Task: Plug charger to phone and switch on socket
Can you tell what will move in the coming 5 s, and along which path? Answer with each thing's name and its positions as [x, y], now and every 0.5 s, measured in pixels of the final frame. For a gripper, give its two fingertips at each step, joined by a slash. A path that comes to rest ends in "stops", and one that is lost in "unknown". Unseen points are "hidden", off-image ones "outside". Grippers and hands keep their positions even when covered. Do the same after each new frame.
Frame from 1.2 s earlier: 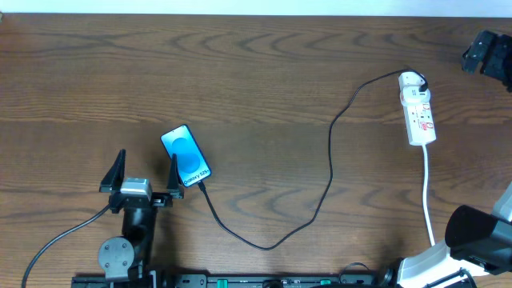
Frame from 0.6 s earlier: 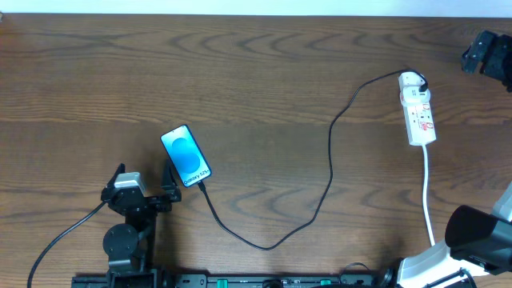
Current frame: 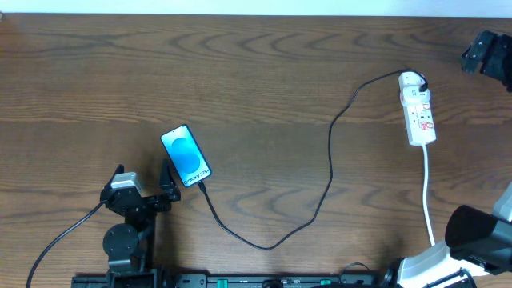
robot's right gripper: [465, 53]/outside [465, 53]/outside [465, 53]/outside [467, 50]/outside [443, 37]/[485, 53] [413, 48]/[455, 58] [394, 70]/[437, 75] [389, 106]/[432, 110] [384, 137]/[426, 141] [385, 148]/[426, 154] [383, 158]/[423, 164]

